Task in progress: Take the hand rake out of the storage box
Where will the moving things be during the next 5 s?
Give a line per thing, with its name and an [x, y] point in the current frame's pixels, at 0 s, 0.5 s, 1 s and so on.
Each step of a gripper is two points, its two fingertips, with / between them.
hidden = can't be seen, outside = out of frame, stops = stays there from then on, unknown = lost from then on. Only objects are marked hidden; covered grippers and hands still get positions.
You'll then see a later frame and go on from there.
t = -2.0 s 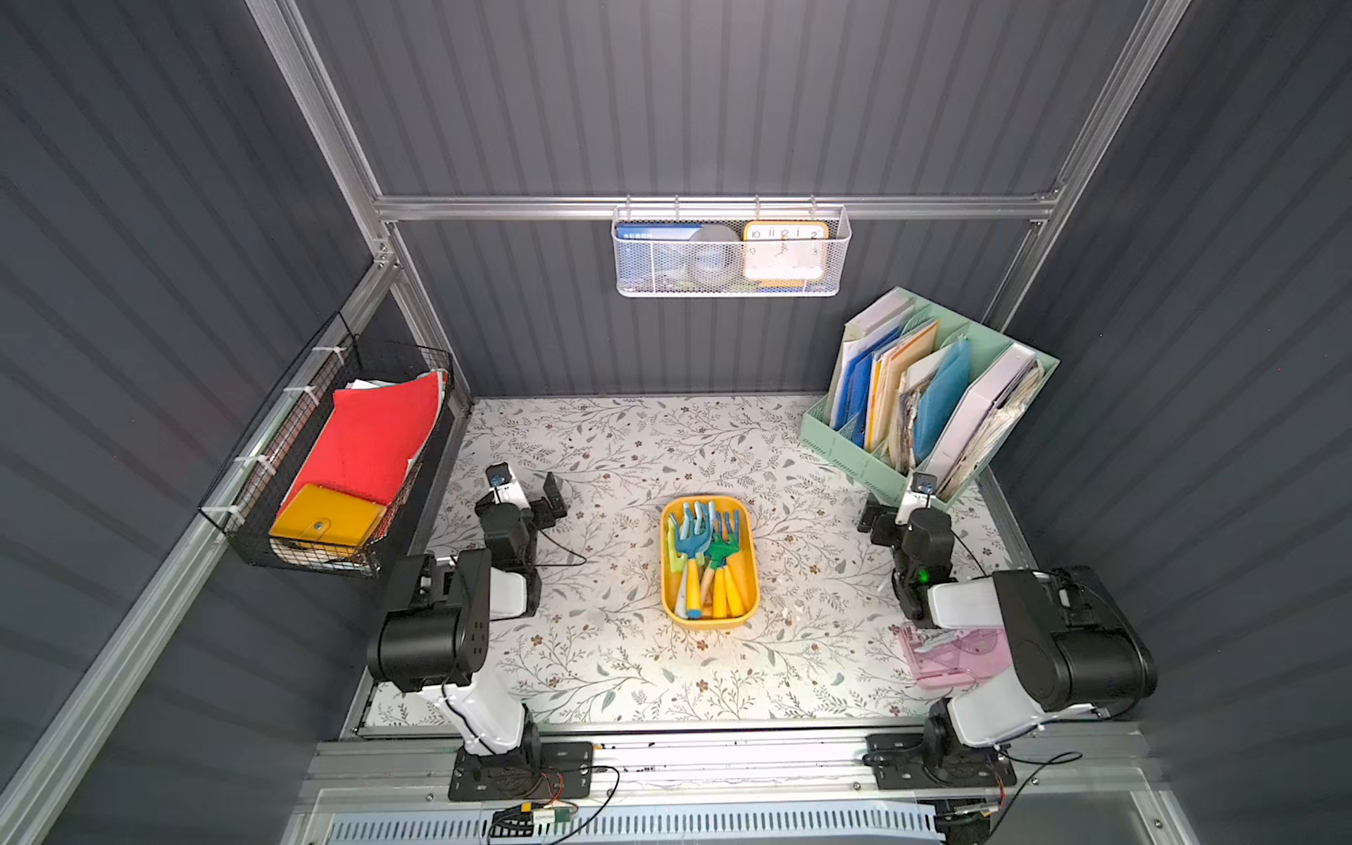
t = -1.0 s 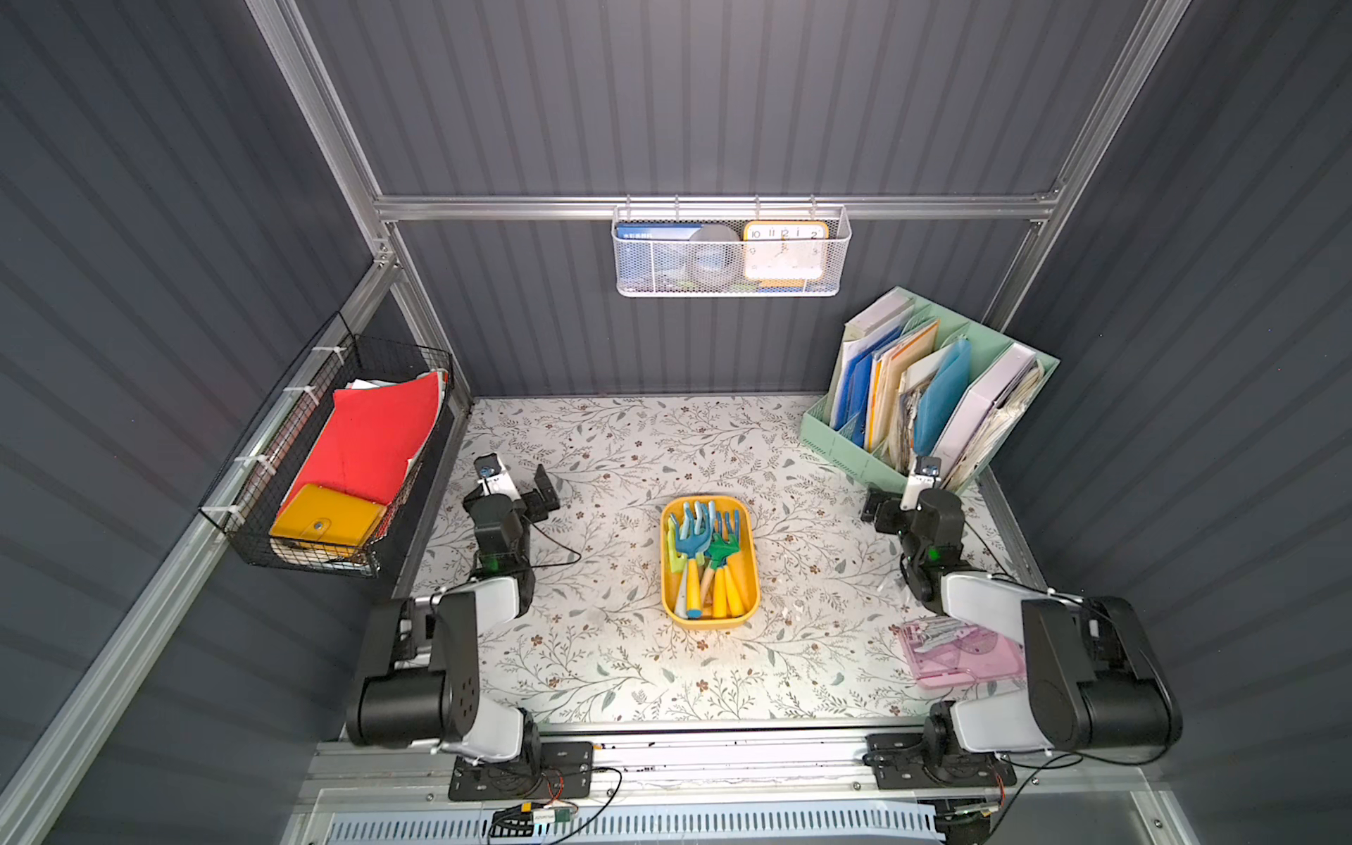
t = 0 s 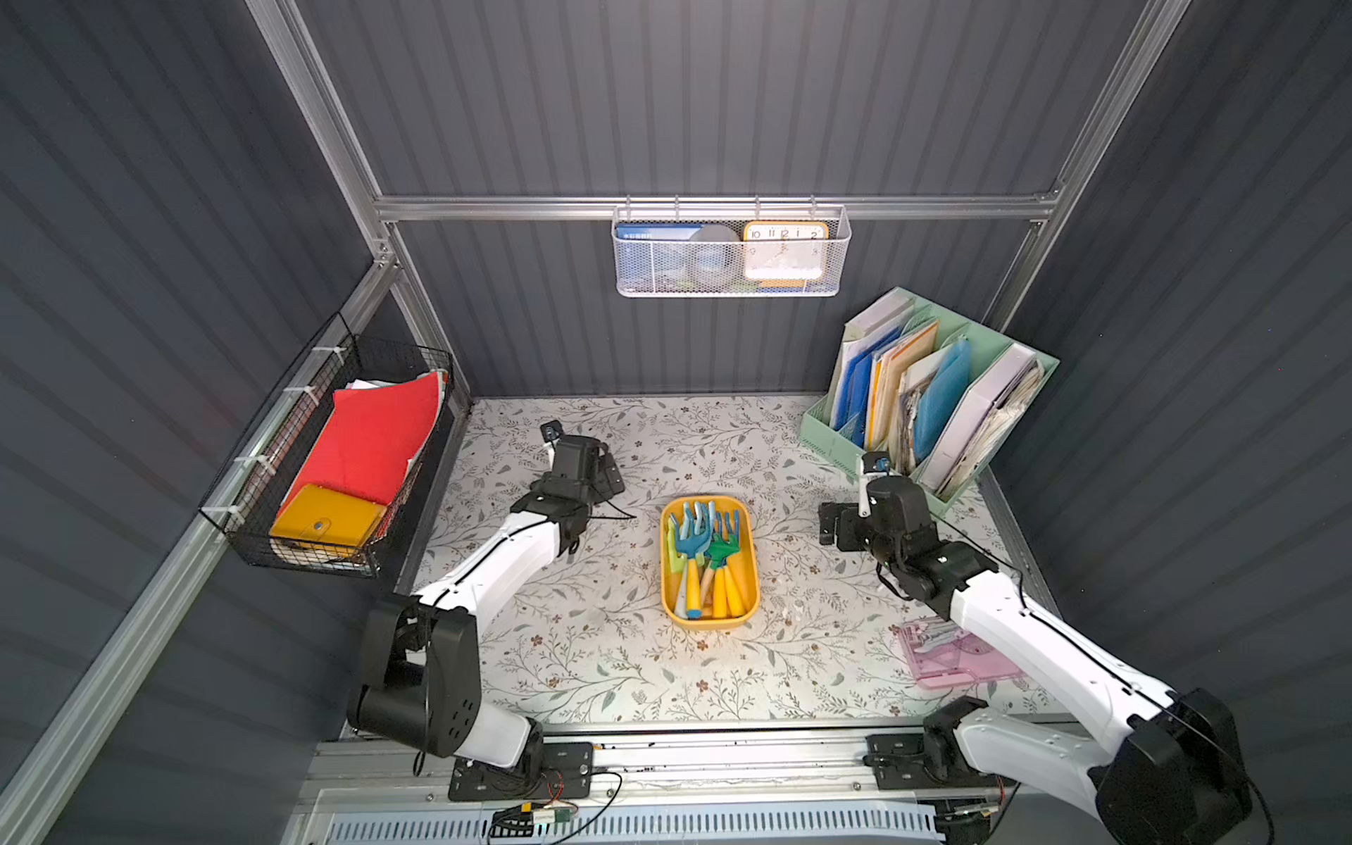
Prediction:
blue rake with yellow handle: [693, 560] [693, 560] [693, 560] [693, 560] [693, 560] [693, 560] [695, 560] [701, 547] [693, 509] [654, 496] [621, 511]
left gripper: [602, 454]/[619, 490] [639, 490]/[660, 514] [663, 522]/[691, 533] [680, 549]/[712, 553] [678, 566]/[708, 570] [682, 572]/[703, 575] [687, 572]/[703, 575] [693, 558]/[710, 560] [684, 524]/[701, 526] [646, 511]/[663, 513] [611, 526]/[628, 528]
right gripper: [822, 505]/[822, 543] [815, 513]/[814, 553] [815, 519]/[812, 559] [815, 522]/[811, 562] [809, 526]/[805, 566] stops

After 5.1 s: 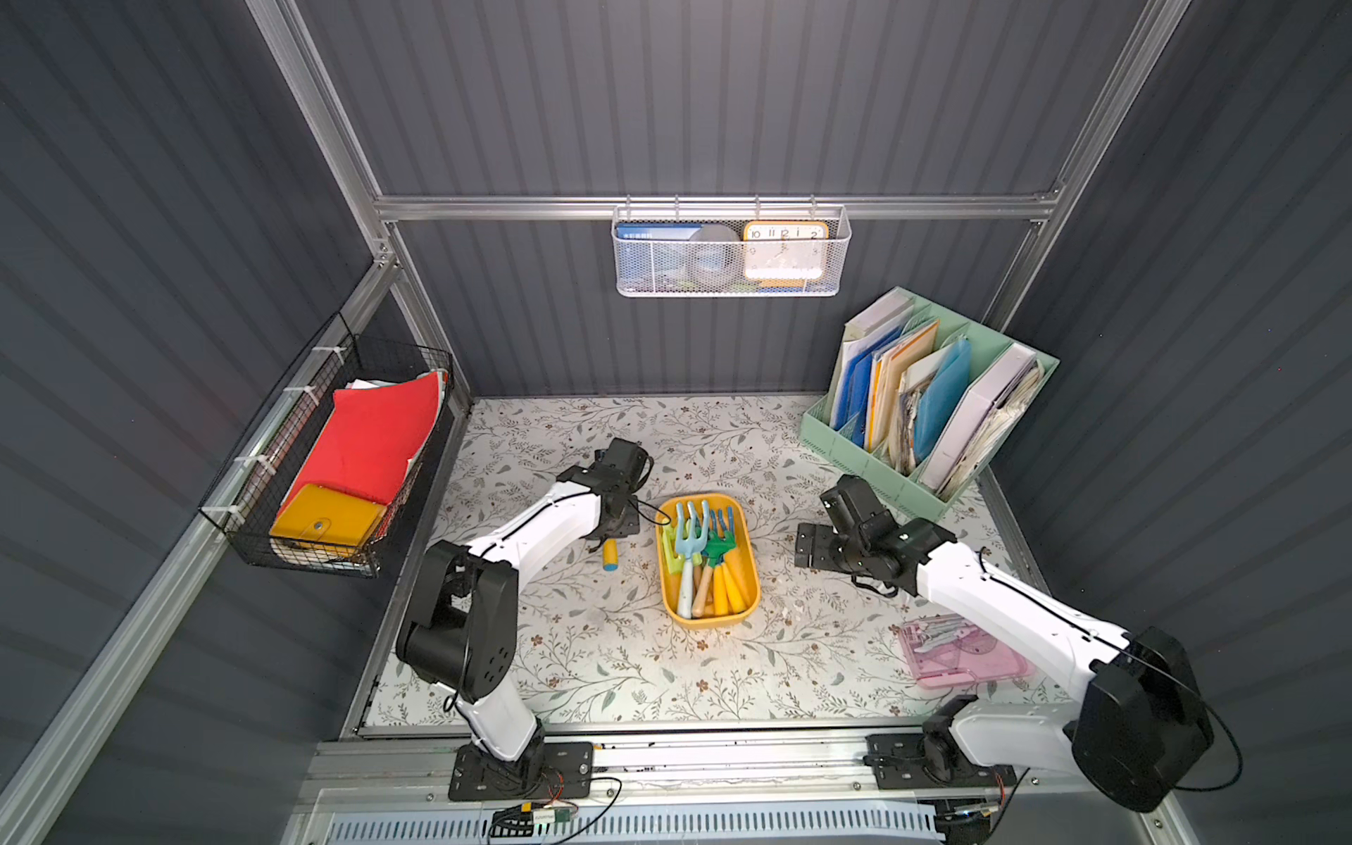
light blue hand fork: [689, 558] [689, 558] [689, 558] [689, 558] [689, 558] [689, 558] [689, 558] [690, 558] [693, 556] [700, 533] [663, 513]
left gripper: [602, 530]/[619, 532] [601, 538]/[617, 540] [598, 548]/[615, 550] [596, 546]/[621, 548] [603, 535]/[636, 537] [654, 533]/[688, 538] [674, 562]/[704, 565] [680, 571]/[702, 573] [685, 571]/[700, 573] [694, 545]/[709, 547] [654, 526]/[671, 528]

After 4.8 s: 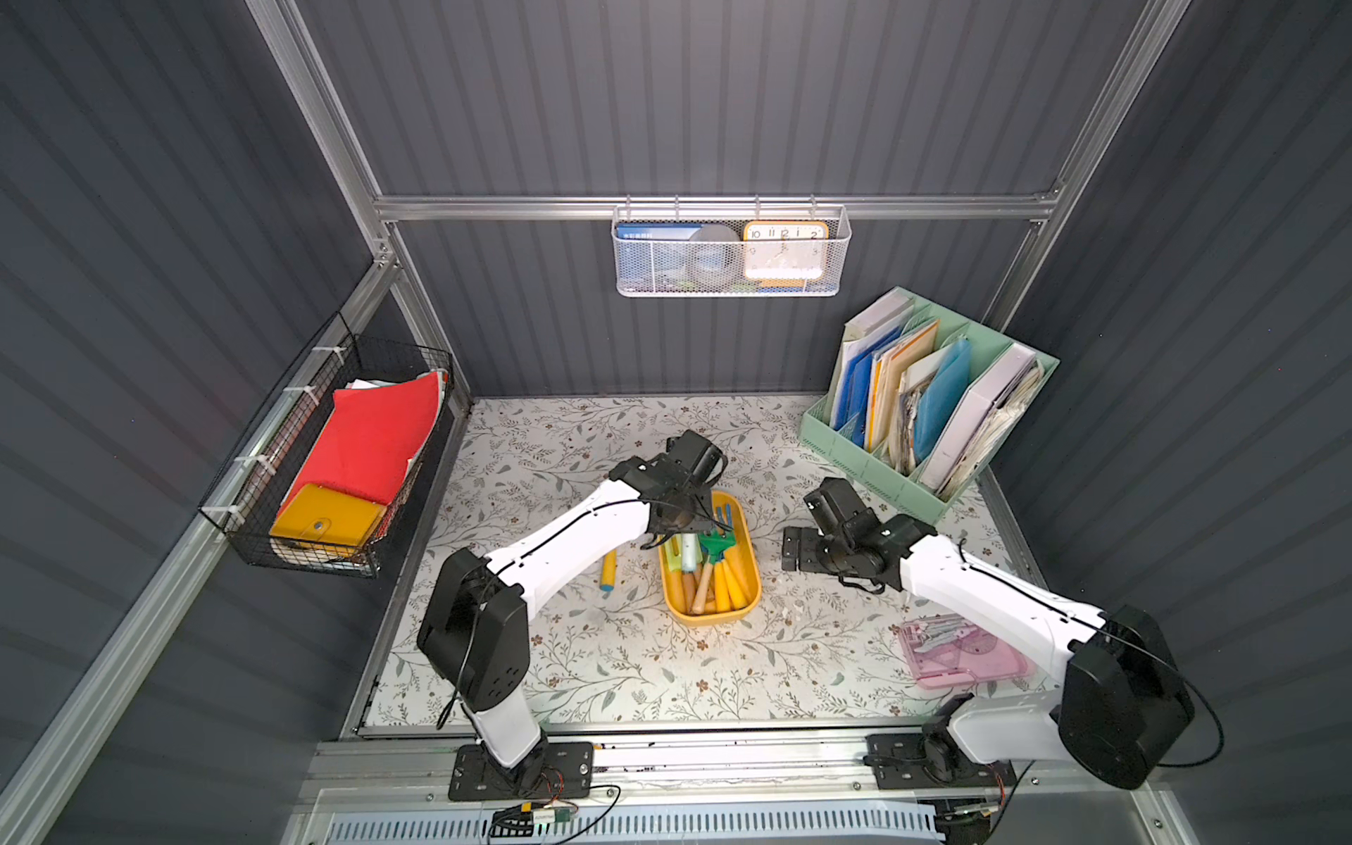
light blue hand fork: [689, 515] [611, 510] [569, 521] [562, 534] stops
left gripper: [680, 528]/[697, 530] [603, 522]/[618, 524] [558, 530]/[575, 532] [554, 542]/[569, 544] [555, 545]/[570, 547] [556, 548]/[577, 550] [556, 540]/[586, 542] [561, 511]/[593, 513] [649, 539]/[680, 543] [688, 574]/[718, 579] [691, 580]/[719, 584]

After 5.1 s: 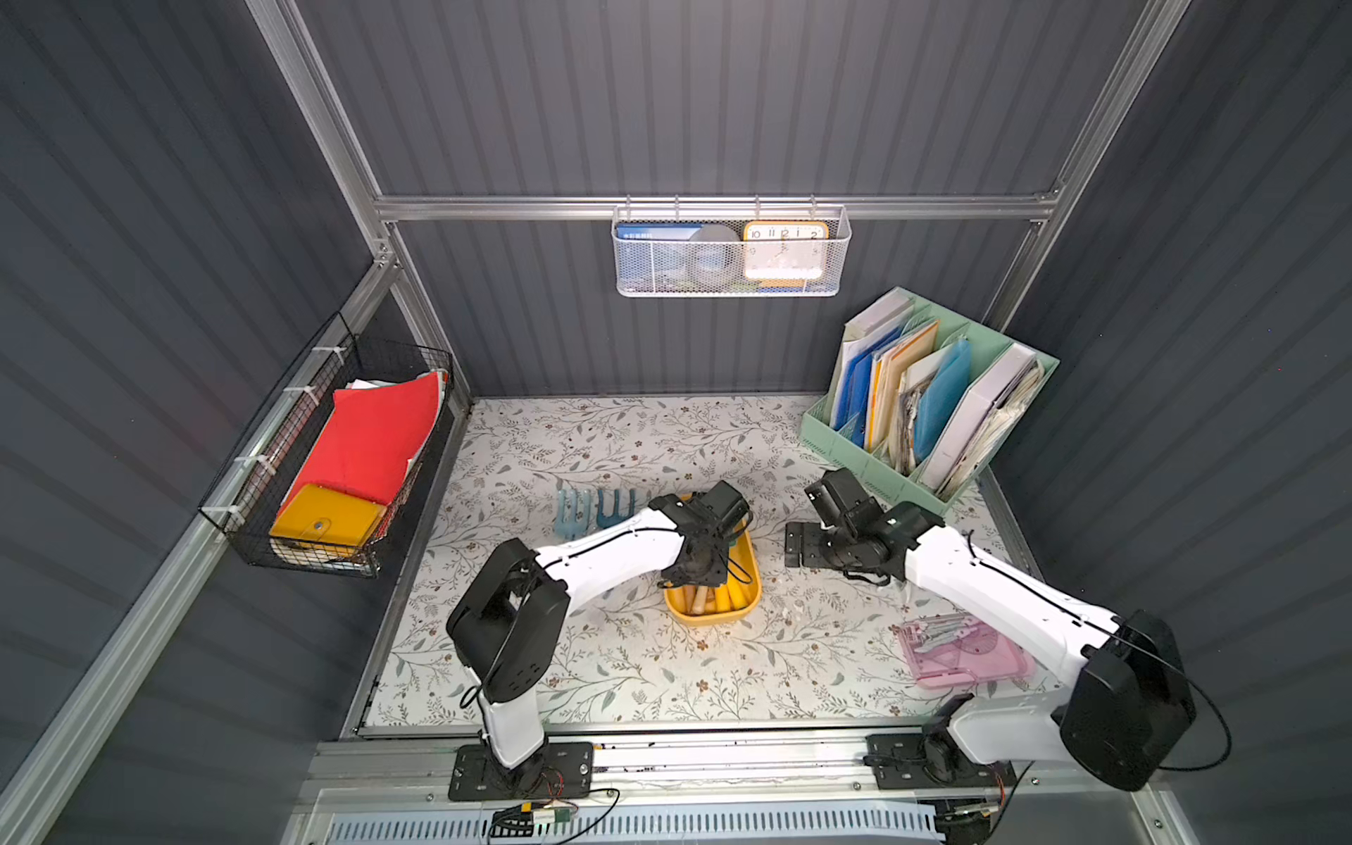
dark green rake with wooden handle: [708, 570] [708, 570] [709, 570] [711, 568] [694, 543] [660, 501] [575, 494] [537, 519] [529, 532] [526, 540] [524, 545]
left gripper: [691, 581]/[718, 585] [693, 586]/[717, 589] [698, 587]/[715, 589] [702, 585]/[716, 587] [685, 561]/[699, 563] [649, 520]/[664, 522] [564, 511]/[579, 513] [527, 539]/[542, 541] [521, 549]/[535, 552] [518, 555]/[532, 557] [516, 560]/[530, 562]
right gripper: [786, 524]/[786, 566] [785, 525]/[785, 567] [784, 526]/[784, 568] [785, 525]/[785, 567] [788, 523]/[787, 565] [791, 520]/[790, 562] [782, 523]/[782, 565] [770, 520]/[770, 562] [766, 518]/[766, 560] [763, 514]/[763, 556] [761, 507]/[761, 550]

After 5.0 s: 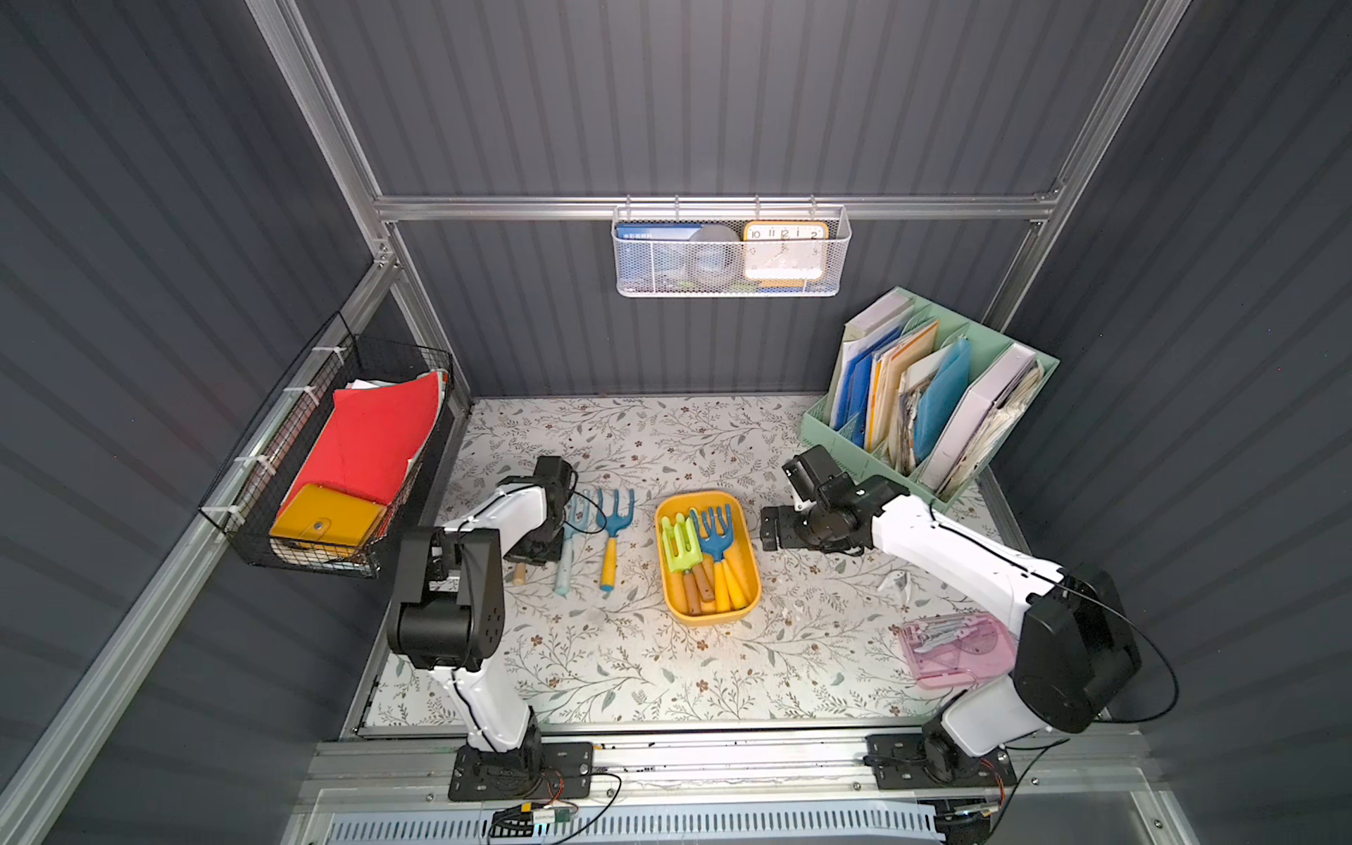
lime fork with wooden handle: [684, 562] [684, 562] [684, 562] [684, 562] [684, 562] [684, 562] [684, 562] [684, 562] [684, 561] [690, 540] [770, 503]
left gripper: [515, 560]/[530, 562] [515, 560]/[534, 562] [515, 552]/[544, 556] [541, 520]/[571, 522] [584, 515]/[616, 518] [570, 516]/[602, 518] stops
right gripper: [760, 507]/[760, 549] [763, 507]/[763, 549] [766, 505]/[766, 547] [752, 518]/[756, 559] [716, 540]/[724, 577] [680, 554]/[689, 587] [674, 563]/[689, 587] [676, 577]/[693, 589] [680, 584]/[695, 586] [688, 563]/[702, 566] [766, 522]/[781, 524]

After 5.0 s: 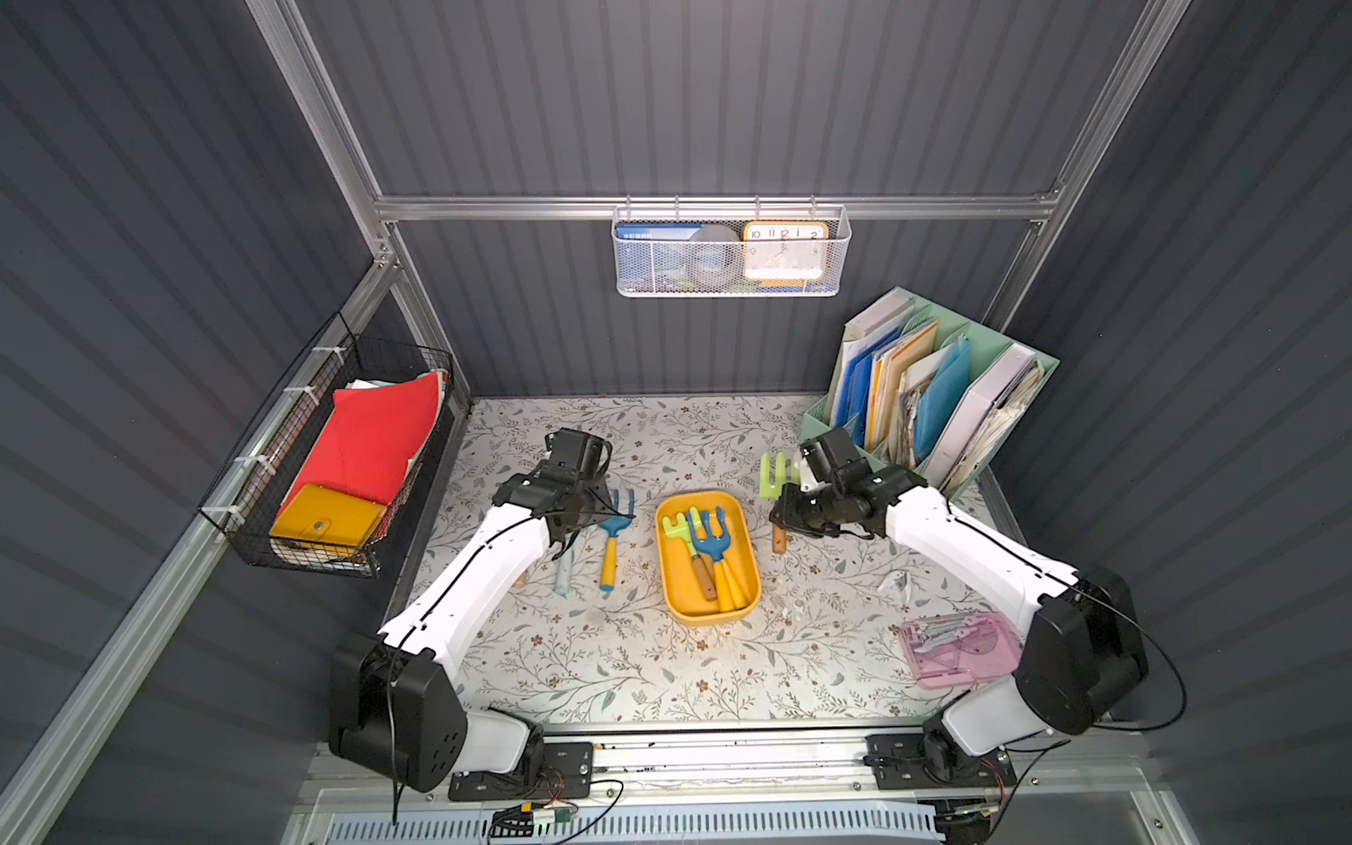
lime fork with wooden handle: [775, 501] [778, 534] stops
right gripper: [771, 520]/[786, 522] [776, 549]/[791, 550] [767, 552]/[782, 552] [766, 550]/[780, 550] [767, 551]/[782, 551] [769, 552]/[784, 552] [769, 553]/[786, 553] [767, 548]/[786, 550] [766, 546]/[786, 549] [764, 540]/[786, 545] [760, 511]/[784, 520]

